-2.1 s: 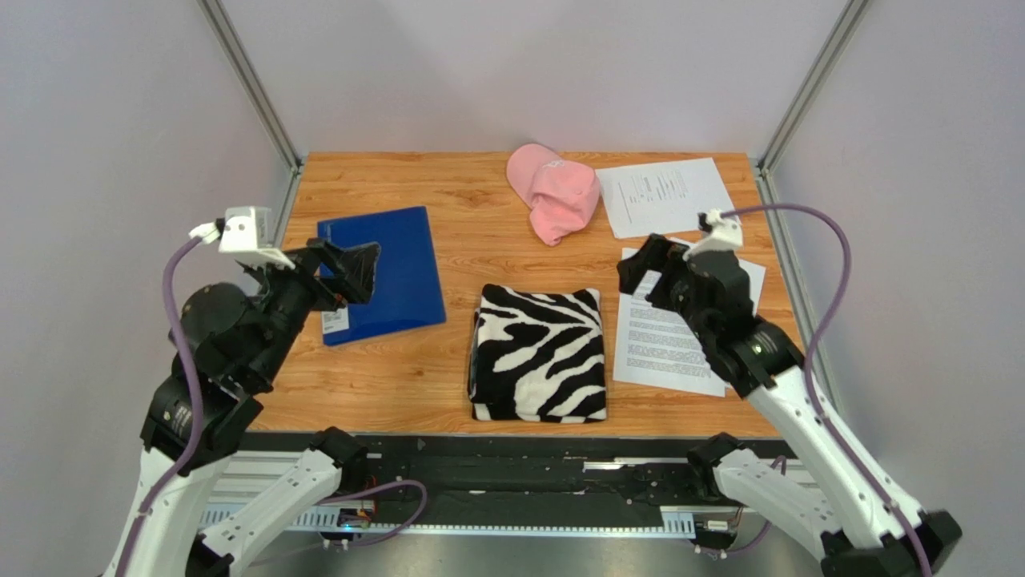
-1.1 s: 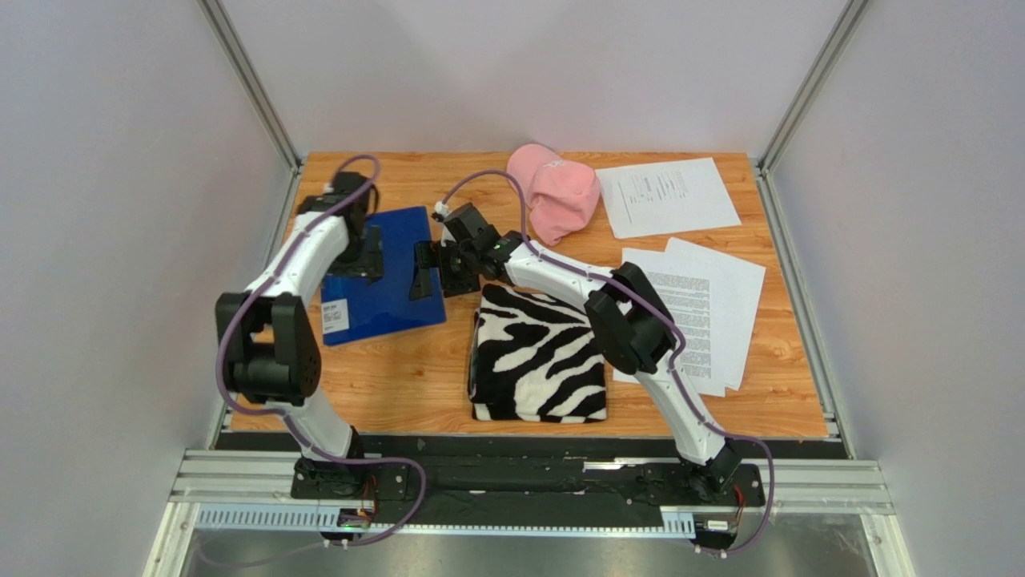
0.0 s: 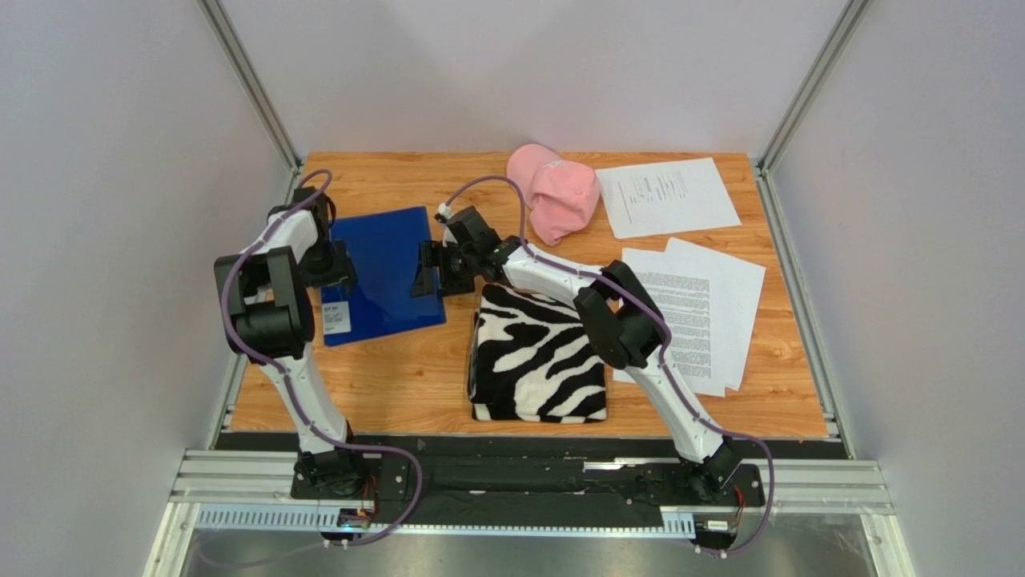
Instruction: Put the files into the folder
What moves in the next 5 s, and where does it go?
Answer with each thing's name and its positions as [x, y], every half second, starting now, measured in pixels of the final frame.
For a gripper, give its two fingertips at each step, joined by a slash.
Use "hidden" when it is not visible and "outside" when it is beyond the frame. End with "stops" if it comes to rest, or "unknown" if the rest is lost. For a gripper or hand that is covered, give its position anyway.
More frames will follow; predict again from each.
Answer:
blue folder: [381, 274] [392, 268] [392, 268] [392, 268] [391, 260] [386, 247] stops
robot's left gripper: [310, 307]/[344, 296] [348, 283]/[371, 268] [352, 271]/[390, 272] [353, 314]/[387, 330] [374, 296]/[401, 312] [391, 271]/[411, 278] [327, 281]/[332, 278] [336, 285]/[337, 285] [343, 297]/[343, 297] [345, 257]/[345, 257] [355, 272]/[355, 272]
robot's right gripper: [414, 293]/[441, 293] [441, 268]/[471, 269] [456, 261]/[486, 263] [458, 266]/[487, 267] [474, 255]/[503, 258] [460, 251]/[489, 259] [396, 278]/[423, 288] [375, 294]/[397, 306] [381, 291]/[395, 302] [395, 282]/[408, 294] [396, 280]/[407, 292]

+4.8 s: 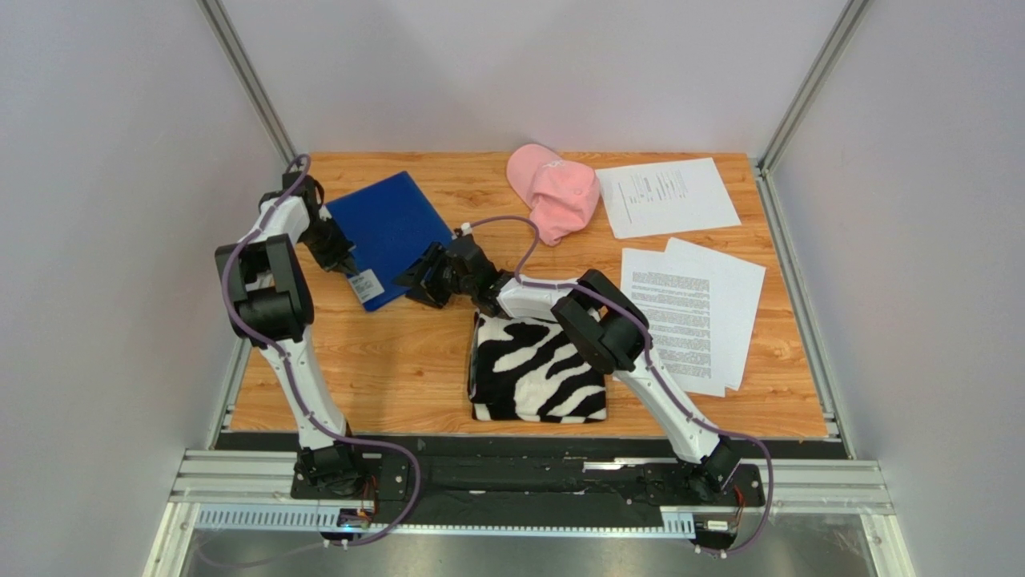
robot's left gripper: [356, 272]/[356, 272] [355, 272]/[355, 272] [353, 272]/[353, 272] [352, 273]/[352, 273] [352, 274]/[352, 274] [352, 275]/[352, 275] [351, 275]/[351, 275] [352, 277]/[352, 277] [352, 277]/[352, 277] [353, 279]/[353, 279] [339, 218]/[366, 187]
robot's right gripper: [395, 280]/[407, 292] [399, 278]/[409, 290] [398, 279]/[410, 293] [391, 279]/[401, 292] [390, 287]/[400, 300] [389, 286]/[397, 296] [389, 286]/[397, 298] [393, 278]/[400, 289] [401, 265]/[406, 273] [400, 259]/[400, 259] [416, 254]/[416, 254]

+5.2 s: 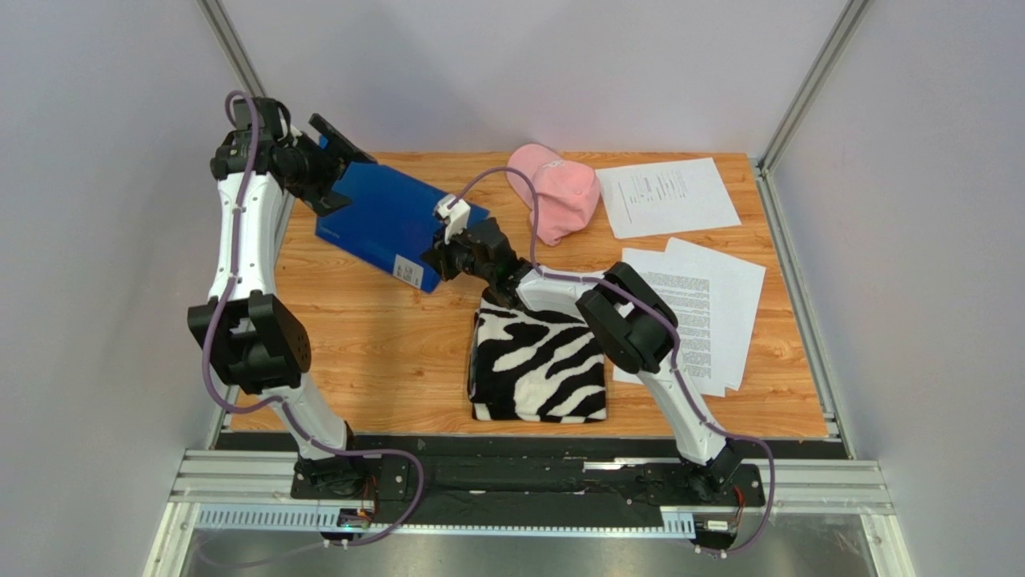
blue folder: [399, 224] [394, 223] [413, 221] [408, 260] [388, 267] [379, 261] [372, 251] [367, 248] [359, 255] [304, 255] [303, 260]
robot's left gripper: [353, 199]/[374, 161] [369, 201]/[389, 170] [366, 232]/[366, 232] [334, 268]/[334, 268] [308, 267]/[308, 267] [303, 250]/[303, 250] [273, 236]/[286, 237] [268, 237]/[282, 235] [267, 267]/[285, 264] [262, 235]/[269, 234] [246, 237]/[292, 226]
robot's right gripper: [421, 256]/[421, 256] [415, 261]/[415, 261] [408, 279]/[421, 265] [409, 227]/[436, 211] [436, 265]/[458, 260] [433, 268]/[454, 264] [432, 264]/[453, 265] [434, 265]/[455, 266] [431, 268]/[454, 268] [425, 270]/[448, 270] [420, 275]/[444, 274]

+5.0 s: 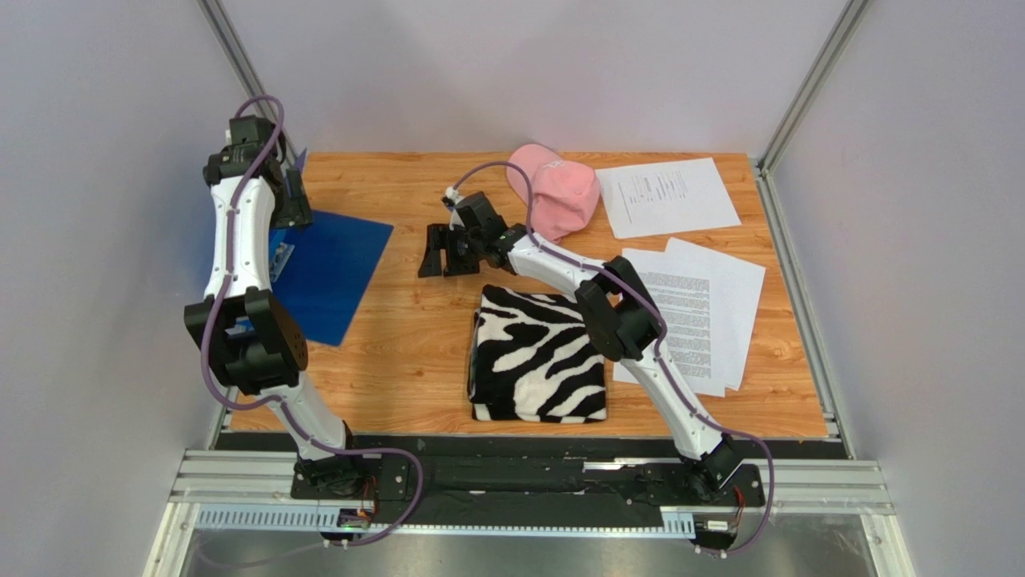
blue folder: [303, 260] [314, 269] [317, 274] [317, 274] [317, 274] [317, 274] [317, 269] [340, 255] [353, 251] stops
robot's left gripper: [250, 241]/[294, 231] [231, 224]/[277, 215] [264, 243]/[304, 235] [293, 311]/[319, 279] [302, 361]/[297, 321] [308, 338]/[302, 307] [308, 332]/[305, 317] [329, 311]/[329, 311] [339, 299]/[339, 299] stops
robot's right gripper: [420, 275]/[444, 274] [411, 279]/[435, 277] [375, 265]/[398, 271] [374, 288]/[395, 295] [404, 270]/[424, 279] [416, 263]/[433, 271] [418, 258]/[434, 267] [412, 252]/[429, 262] [415, 274]/[427, 282] [416, 271]/[424, 281] [415, 270]/[420, 277]

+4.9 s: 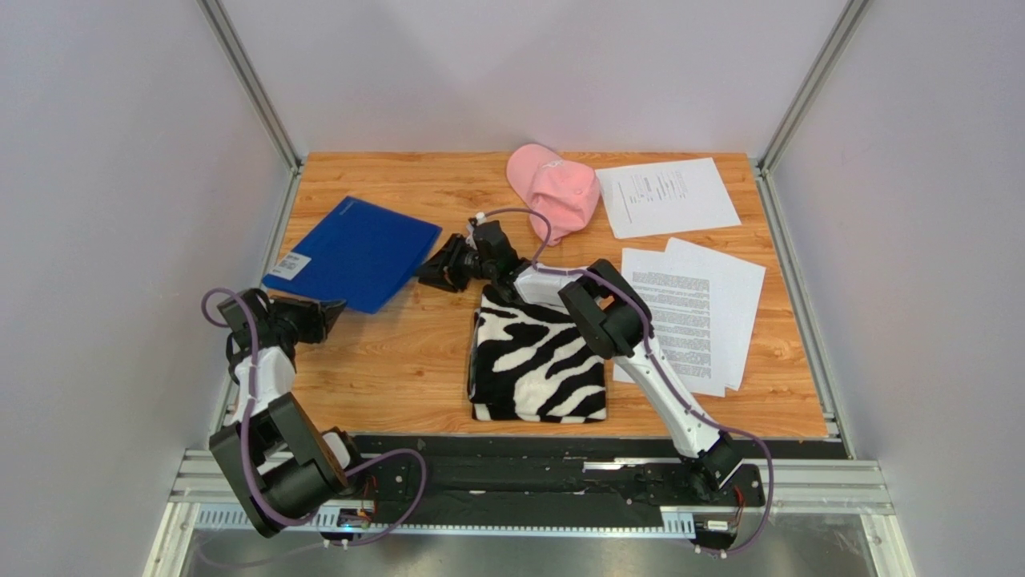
blue folder: [354, 255] [362, 260] [387, 270] [399, 232] [405, 235] [407, 237] [409, 231] [393, 230] [383, 243] stops
robot's left gripper: [342, 303]/[342, 303] [352, 312]/[352, 312] [338, 324]/[356, 289] [385, 249]/[429, 245] [387, 253]/[424, 254] [386, 249]/[432, 250] [387, 251]/[432, 252] [348, 252]/[348, 252] [302, 256]/[314, 255] [282, 249]/[316, 244] [287, 205]/[310, 197]
robot's right gripper: [416, 271]/[421, 278] [410, 263]/[415, 270] [423, 263]/[423, 263] [428, 212]/[428, 212] [437, 218]/[437, 218] [437, 219]/[437, 219] [435, 214]/[435, 214] [436, 213]/[436, 213] [461, 224]/[461, 224] [460, 223]/[460, 223] [453, 208]/[453, 208]

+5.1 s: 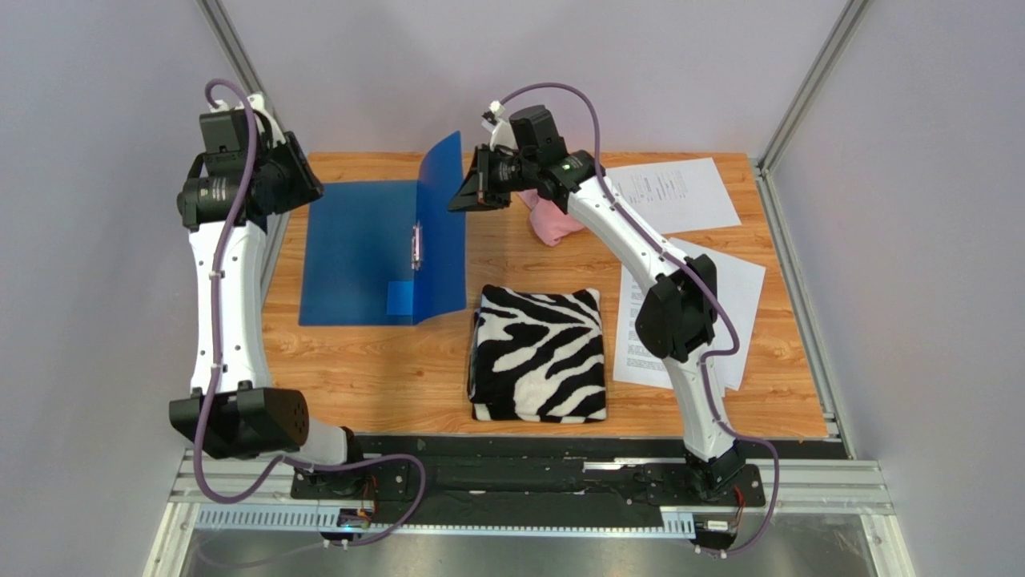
blue folder: [388, 247] [365, 271] [368, 259] [365, 260] [367, 259] [359, 255] [353, 253] [352, 253] [362, 253] [367, 253] [376, 255]
robot's left gripper: [305, 194]/[320, 188] [359, 222]/[359, 222] [348, 249]/[348, 249] [340, 271]/[340, 271] [351, 273]/[351, 273] [365, 282]/[365, 282] [364, 279]/[364, 279] [364, 278]/[364, 278] [364, 277]/[364, 277] [366, 268]/[366, 268] [344, 272]/[344, 272]
robot's right gripper: [450, 207]/[450, 207] [438, 226]/[438, 226] [454, 227]/[454, 227] [453, 223]/[453, 223] [459, 205]/[470, 207] [486, 201]/[508, 204] [434, 224]/[454, 221] [414, 230]/[434, 221] [425, 227]/[454, 213] [401, 245]/[412, 241] [446, 261]/[456, 260]

